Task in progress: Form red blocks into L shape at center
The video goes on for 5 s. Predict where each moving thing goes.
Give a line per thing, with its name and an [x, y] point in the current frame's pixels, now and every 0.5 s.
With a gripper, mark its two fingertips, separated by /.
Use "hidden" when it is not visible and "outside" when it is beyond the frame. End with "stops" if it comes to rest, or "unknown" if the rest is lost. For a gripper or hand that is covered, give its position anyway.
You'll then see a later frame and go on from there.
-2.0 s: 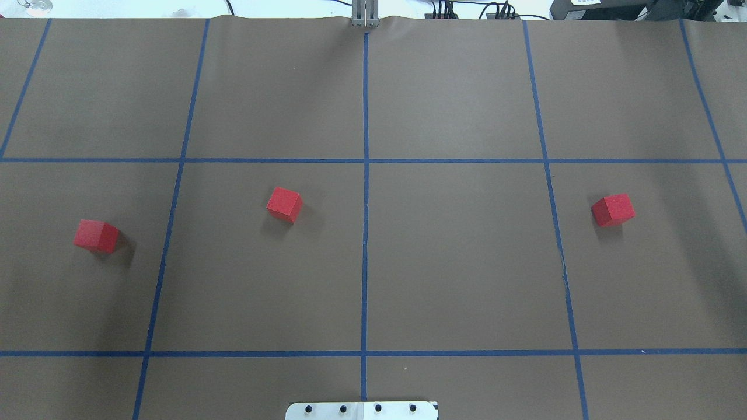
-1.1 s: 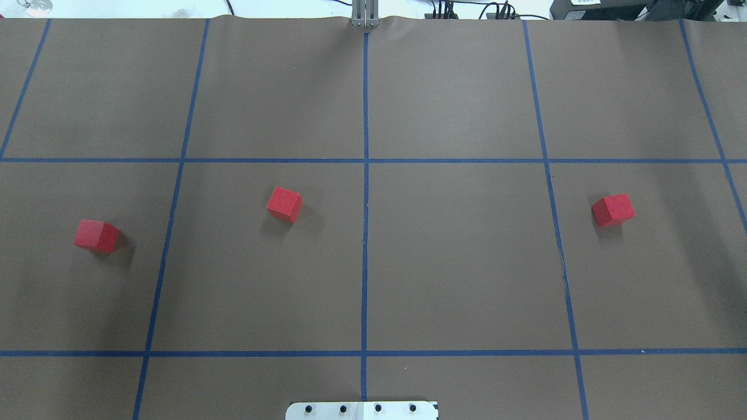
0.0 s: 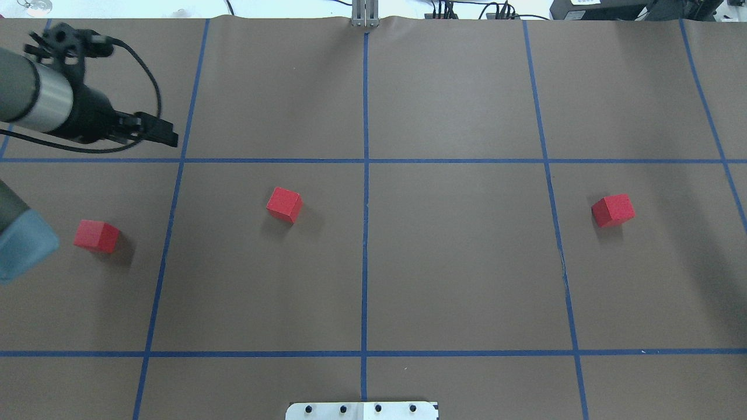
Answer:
red cube block: [285, 204] [285, 204] [285, 204] [285, 204] [292, 205] [308, 189] [326, 180] [342, 180] [358, 181] [364, 186] [364, 186]
robot's left gripper: [169, 153]/[215, 155] [248, 184]/[293, 187] [263, 190]/[304, 194] [264, 198]/[305, 202] [274, 204]/[312, 208] [288, 191]/[312, 192] [334, 169]/[360, 167] [352, 166]/[377, 164] [352, 177]/[376, 175] [351, 182]/[379, 180] [339, 151]/[383, 148]
robot's right gripper: outside outside outside outside outside outside outside outside outside outside [743, 137]/outside

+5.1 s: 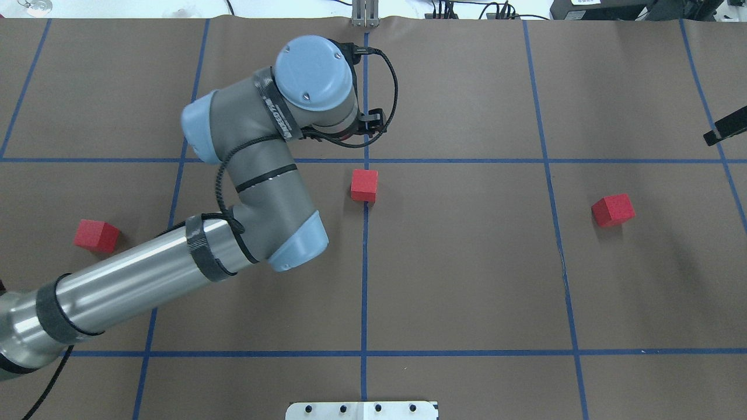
red cube block: [613, 210] [613, 210] [613, 210] [613, 210] [610, 207] [571, 193] [512, 178] [405, 208] [360, 214] [357, 211] [361, 208]
robot's left gripper: [324, 138]/[370, 134] [242, 109]/[291, 109] [225, 111]/[275, 110] [222, 113]/[271, 113] [221, 114]/[270, 113] [207, 118]/[256, 119] [154, 115]/[204, 121] [103, 111]/[154, 120] [85, 111]/[136, 122] stops
robot's right gripper: [713, 140]/outside [635, 173]/[676, 164] [613, 198]/[652, 189] [601, 218]/[639, 207] [602, 221]/[629, 215] [579, 204]/[603, 200] [492, 191]/[518, 187] [393, 220]/[421, 217] [344, 226]/[370, 225] [344, 222]/[370, 223] [350, 218]/[375, 219]

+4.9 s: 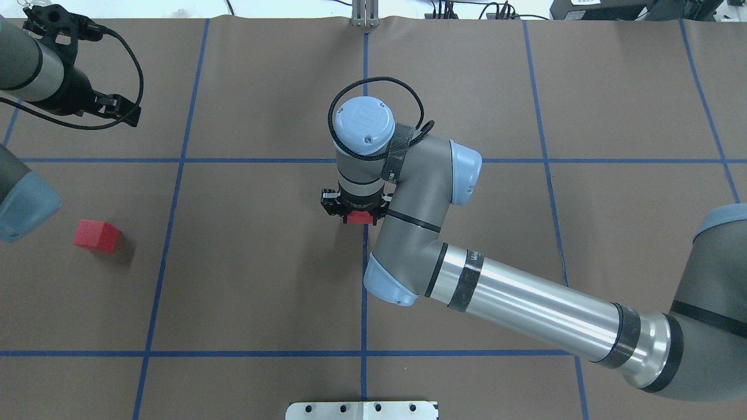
robot's left gripper: [85, 111]/[135, 122] [85, 112]/[135, 123] [85, 113]/[135, 123] [84, 113]/[134, 123] [82, 114]/[132, 124] [44, 140]/[93, 151] [38, 171]/[83, 176] [61, 194]/[103, 197] [75, 209]/[116, 213] [74, 220]/[114, 224] [83, 223]/[108, 225]
robot's right gripper: [348, 219]/[374, 220] [352, 216]/[377, 217] [353, 214]/[378, 215] [352, 213]/[379, 213] [342, 210]/[384, 211] [341, 199]/[385, 201] [368, 181]/[414, 185] [377, 172]/[423, 177] [383, 168]/[428, 173] stops

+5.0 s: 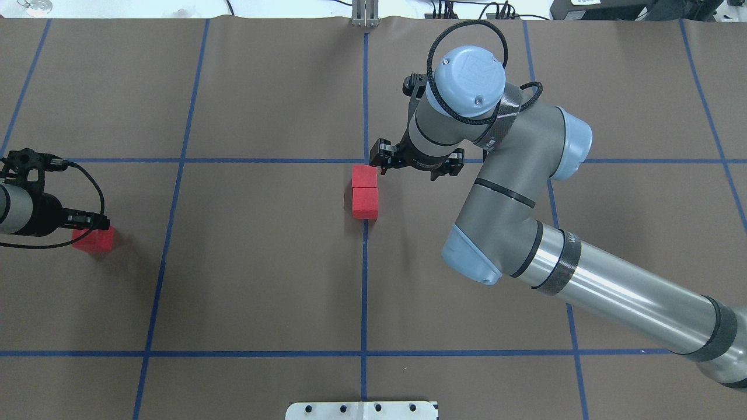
red cube block: [93, 236] [94, 234] [105, 223] [178, 182] [226, 170] [280, 154] [297, 162] [308, 162] [321, 163] [330, 169] [336, 171]
robot's left gripper: [83, 223]/[108, 225] [80, 218]/[107, 220] [104, 202]/[133, 199] [160, 181]/[181, 164] [206, 175]/[220, 154] [266, 159]/[272, 138] [281, 174]/[285, 154] [296, 173]/[297, 152] [306, 174]/[305, 154] [320, 182]/[319, 161] [323, 184]/[323, 163]
robot's right gripper: [386, 171]/[432, 176] [387, 171]/[432, 176] [396, 162]/[441, 166] [441, 153]/[485, 149] stops

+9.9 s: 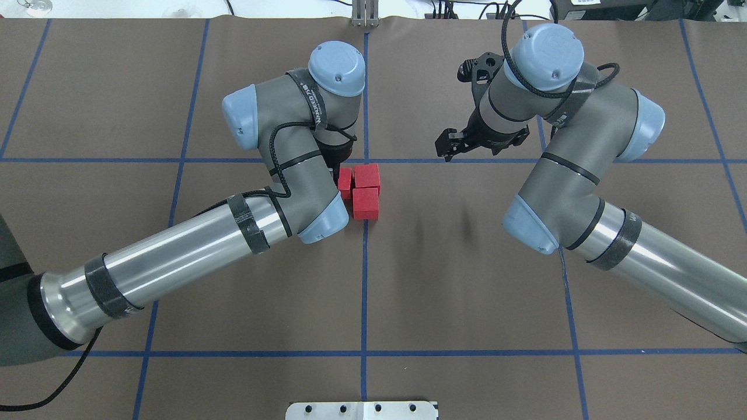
robot's left gripper: [328, 193]/[329, 170] [328, 196]/[330, 167] [328, 200]/[330, 164] [328, 201]/[330, 164] [328, 200]/[330, 167] [329, 195]/[330, 174] [329, 194]/[329, 173] [330, 194]/[331, 173] [331, 195]/[331, 172] [329, 199]/[331, 162] [308, 170]/[314, 133]

